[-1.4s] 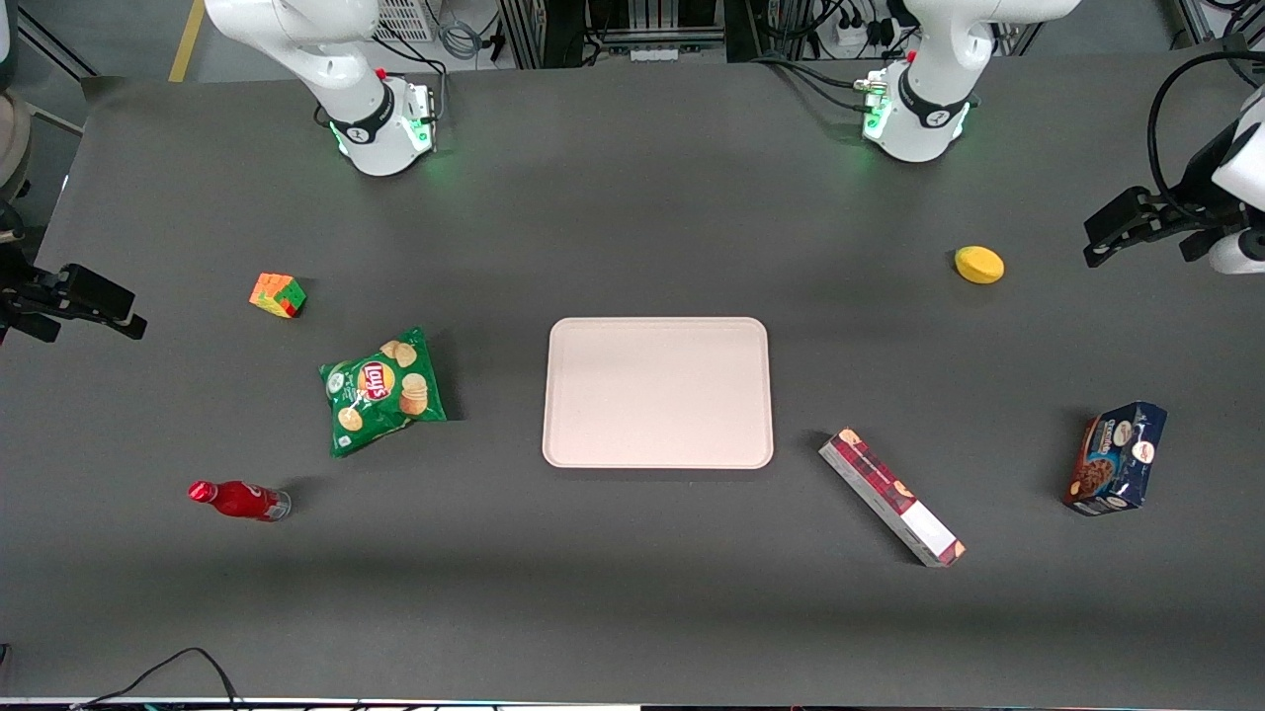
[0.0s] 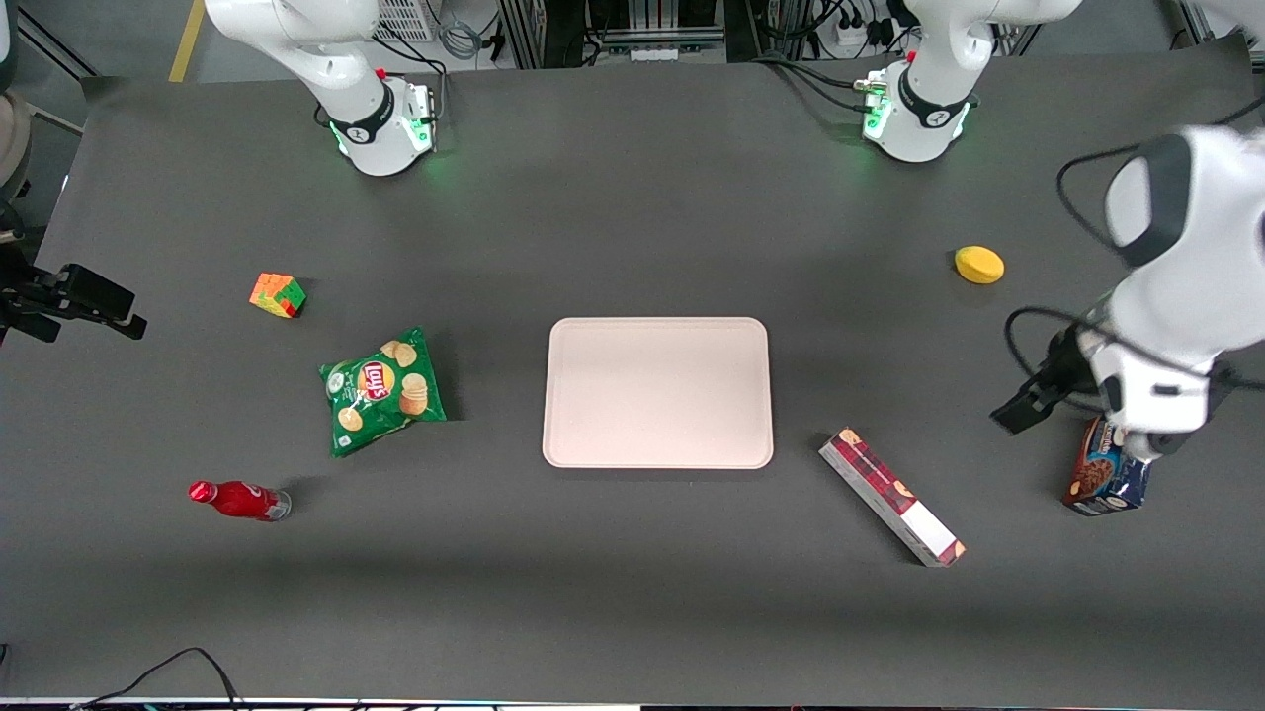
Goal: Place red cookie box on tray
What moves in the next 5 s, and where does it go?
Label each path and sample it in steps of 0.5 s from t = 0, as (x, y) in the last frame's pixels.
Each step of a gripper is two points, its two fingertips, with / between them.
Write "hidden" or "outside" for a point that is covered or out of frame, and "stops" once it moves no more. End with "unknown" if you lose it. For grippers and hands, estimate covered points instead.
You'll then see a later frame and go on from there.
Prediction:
red cookie box: (891, 498) (891, 498) (891, 498) (891, 498) (890, 498) (895, 503) (876, 458) (856, 411) (756, 395) (739, 389) (738, 388)
gripper: (998, 419)/(1043, 372) (929, 493)/(968, 452) (899, 517)/(933, 476) (876, 520)/(909, 481) (882, 513)/(897, 496) (890, 512)/(901, 502) (915, 481)/(931, 474) (844, 420)/(864, 420) (744, 388)/(761, 389) (732, 389)/(747, 390) (730, 389)/(745, 390)

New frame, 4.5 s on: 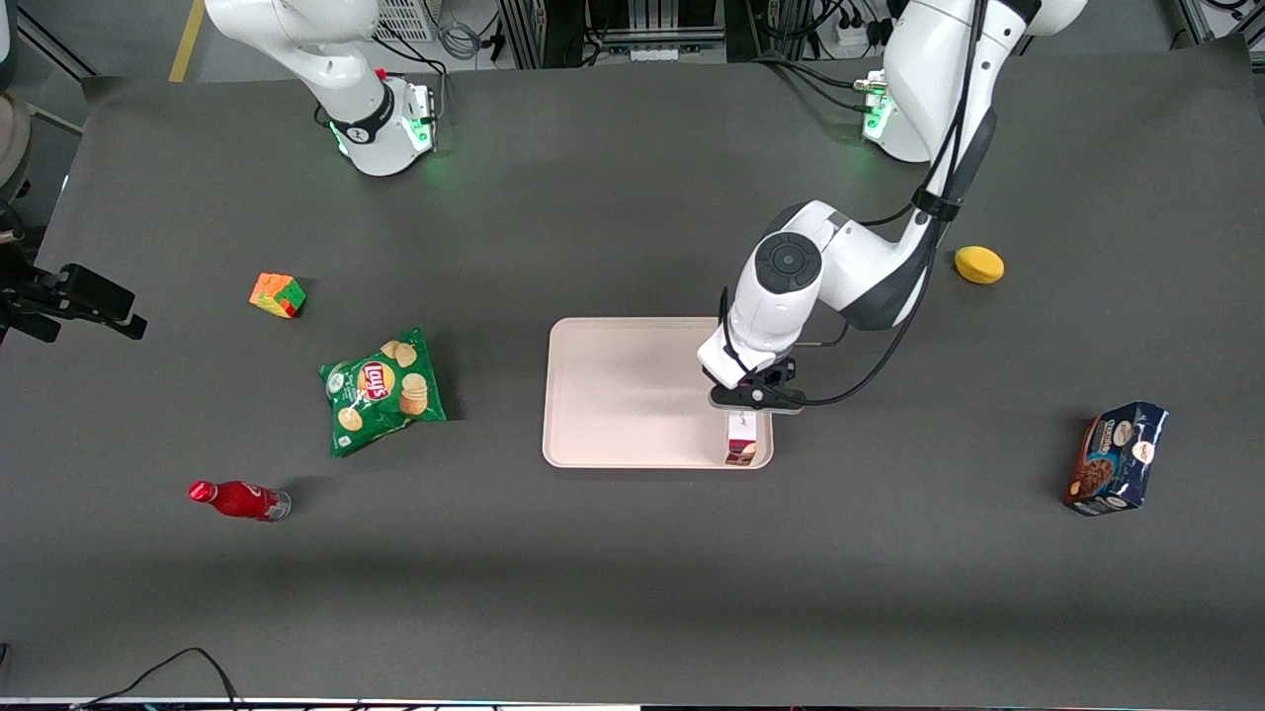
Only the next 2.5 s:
gripper: (732, 390)/(747, 390) (730, 389)/(745, 390) (728, 391)/(743, 391) (711, 393)/(760, 389) (742, 381)/(805, 376) (884, 352)/(963, 353)

